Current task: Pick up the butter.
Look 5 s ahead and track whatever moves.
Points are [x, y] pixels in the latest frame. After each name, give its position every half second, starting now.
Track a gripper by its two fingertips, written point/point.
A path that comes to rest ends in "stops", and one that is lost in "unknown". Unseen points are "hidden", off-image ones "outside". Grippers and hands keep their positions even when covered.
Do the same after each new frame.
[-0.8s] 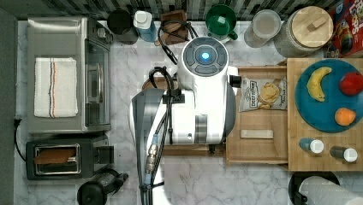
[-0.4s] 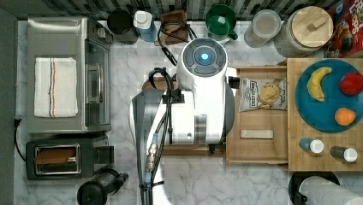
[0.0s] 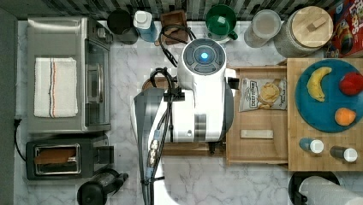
gripper: [194, 101]/[190, 97] [204, 111]/[201, 108] [237, 116]/[234, 111] [267, 131]/[265, 124] [277, 129]/[273, 106] [272, 134]/[267, 108] [263, 147]/[259, 122] [261, 146]/[255, 123] [271, 149]/[266, 126] [272, 143]/[270, 131] [266, 136]/[266, 131]

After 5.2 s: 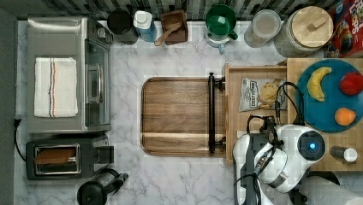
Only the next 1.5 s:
gripper: [266, 135]/[265, 130] [256, 141]/[255, 137] [254, 144]/[253, 140] [258, 140]/[257, 136]

